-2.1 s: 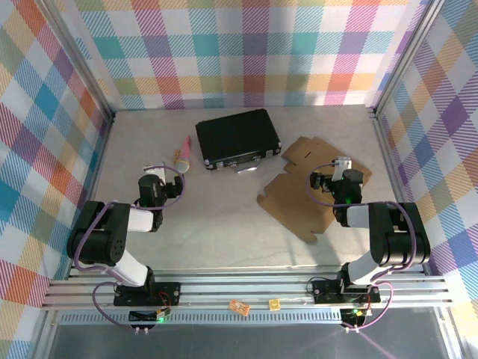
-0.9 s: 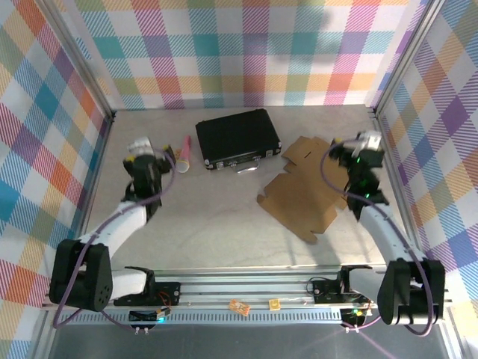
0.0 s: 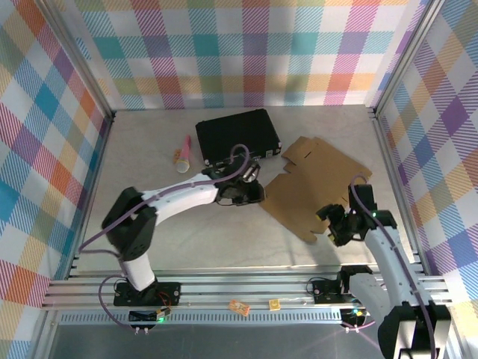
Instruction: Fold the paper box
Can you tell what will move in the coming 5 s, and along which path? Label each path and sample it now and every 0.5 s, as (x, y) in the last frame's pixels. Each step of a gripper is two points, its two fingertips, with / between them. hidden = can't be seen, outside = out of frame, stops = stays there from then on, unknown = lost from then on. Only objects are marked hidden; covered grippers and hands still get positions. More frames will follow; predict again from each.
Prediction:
brown cardboard box blank: (312, 186) (313, 185) (316, 177) (321, 166) (323, 164) (324, 158) (302, 133) (265, 99) (260, 88) (258, 91) (248, 91)
robot's left gripper: (255, 198)/(260, 197) (272, 202)/(276, 201) (272, 200)/(278, 199) (273, 190)/(284, 175) (288, 188)/(295, 171) (303, 164)/(303, 164) (276, 112)/(276, 111) (231, 81)/(231, 80) (230, 76)/(230, 76) (226, 82)/(226, 82) (213, 82)/(213, 81)
robot's right gripper: (319, 217)/(329, 234) (309, 234)/(315, 244) (311, 228)/(311, 228) (319, 202)/(319, 202) (318, 196)/(318, 196) (320, 176)/(325, 188) (351, 126)/(365, 147) (333, 132)/(332, 155) (297, 124)/(289, 147) (301, 115)/(293, 132) (307, 125)/(316, 128)

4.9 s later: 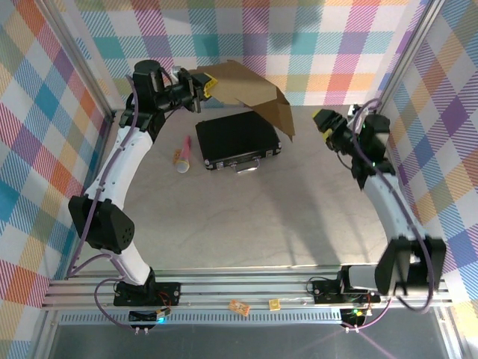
brown cardboard box blank: (249, 92) (246, 88) (245, 89) (247, 111) (248, 133) (267, 135) (291, 131) (266, 167) (240, 168) (236, 157) (238, 157)
robot's left gripper: (215, 82)/(215, 81) (210, 78)/(210, 78) (210, 80)/(210, 79) (179, 82)/(181, 62) (226, 111)/(244, 104) (222, 133)/(237, 119) (217, 144)/(231, 131) (226, 151)/(238, 134) (219, 150)/(228, 131) (221, 144)/(245, 151) (213, 151)/(237, 171)
robot's right gripper: (313, 115)/(318, 126) (290, 138)/(303, 130) (281, 120)/(285, 117) (311, 109)/(312, 108) (300, 116)/(301, 116) (280, 127)/(280, 127) (342, 112)/(342, 111) (303, 137)/(303, 136) (276, 129)/(276, 129) (274, 133)/(274, 133) (279, 137)/(279, 136)

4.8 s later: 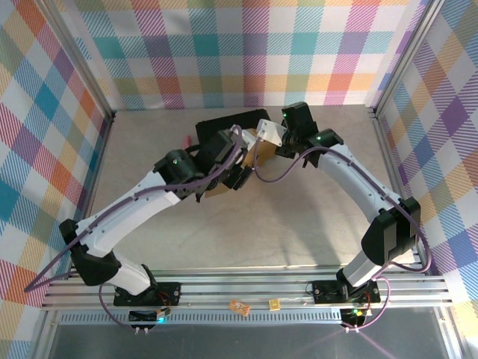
brown cardboard box blank: (238, 159) (237, 154) (235, 149) (231, 141) (238, 131) (250, 129) (246, 136) (248, 136) (239, 144) (271, 160) (278, 160)
robot's left gripper: (221, 149)/(244, 168) (221, 143)/(246, 169) (233, 128)/(252, 151) (237, 130)/(237, 131) (217, 113)/(218, 113) (218, 119)/(219, 120) (216, 126)/(217, 126) (215, 125)/(216, 125) (214, 132)/(215, 132) (181, 142)/(209, 146) (222, 147)/(247, 161)
robot's right gripper: (278, 138)/(278, 137) (279, 137)/(280, 137) (280, 137)/(281, 136) (278, 139)/(281, 134) (301, 94)/(325, 102) (308, 121)/(304, 145) (289, 117)/(283, 139) (285, 132)/(280, 155) (278, 134)/(278, 136) (322, 125)/(322, 126) (307, 137)/(308, 138)

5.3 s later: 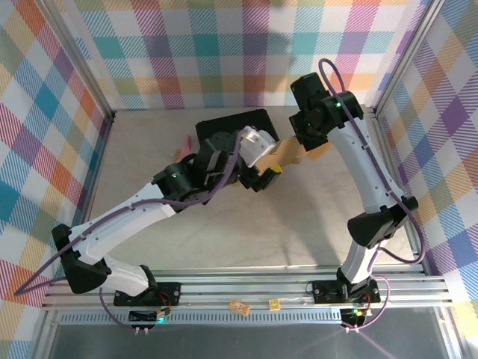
brown cardboard box blank: (278, 158) (281, 151) (285, 144) (281, 149) (262, 184) (263, 187) (267, 191) (272, 197) (267, 189) stops
robot's left gripper: (253, 141)/(276, 166) (276, 129)/(291, 149) (287, 135)/(288, 136) (243, 108)/(244, 108) (241, 152)/(241, 153) (243, 155)/(244, 155) (244, 154)/(245, 155) (218, 149)/(231, 153) (218, 170)/(235, 174) (218, 156)/(237, 163) (209, 153)/(217, 155)
robot's right gripper: (303, 135)/(303, 135) (306, 134)/(306, 134) (310, 110)/(318, 131) (388, 62)/(390, 88) (289, 128)/(296, 147) (267, 126)/(271, 145) (264, 142)/(265, 144) (269, 149)/(269, 149) (269, 144)/(269, 144) (270, 148)/(270, 148) (274, 148)/(274, 148)

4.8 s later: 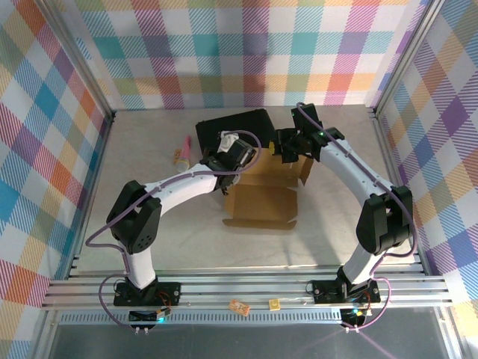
brown cardboard box blank: (266, 186) (273, 190) (272, 191) (272, 192) (272, 192) (272, 191) (271, 191) (267, 191) (268, 186) (277, 176) (280, 170)
robot's left gripper: (211, 152)/(222, 155) (199, 159)/(205, 160) (222, 135)/(227, 136) (227, 142)/(239, 139) (229, 146)/(240, 139) (236, 151)/(246, 144) (239, 154)/(246, 144) (243, 144)/(244, 144) (223, 145)/(231, 135) (214, 187)/(217, 185) (231, 170)/(235, 167)
robot's right gripper: (272, 149)/(272, 149) (276, 148)/(276, 148) (275, 148)/(275, 148) (274, 148)/(274, 148) (273, 148)/(273, 148) (272, 146)/(272, 146) (271, 146)/(271, 146) (272, 148)/(272, 148) (276, 146)/(276, 146) (286, 135)/(286, 135) (293, 130)/(293, 130)

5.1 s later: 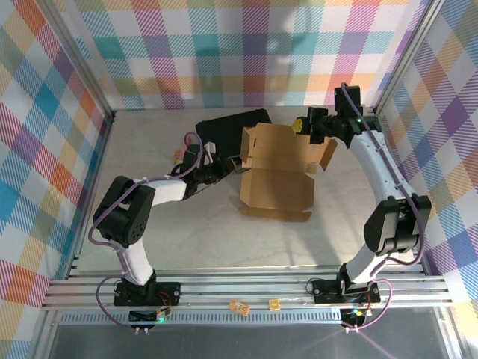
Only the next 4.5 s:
brown cardboard box blank: (281, 169) (281, 166) (281, 171) (280, 176) (280, 181) (270, 186) (261, 191) stops
robot's left gripper: (231, 168)/(235, 165) (241, 166)/(245, 164) (245, 166)/(251, 162) (254, 166)/(260, 163) (245, 181)/(252, 177) (220, 169)/(229, 163) (203, 179)/(212, 174) (202, 179)/(211, 176) (204, 175)/(212, 173) (214, 177)/(223, 176)
robot's right gripper: (293, 127)/(293, 127) (294, 125)/(294, 125) (293, 129)/(293, 129) (292, 135)/(292, 135) (287, 142)/(287, 142) (269, 144)/(269, 144) (263, 161)/(263, 161) stops

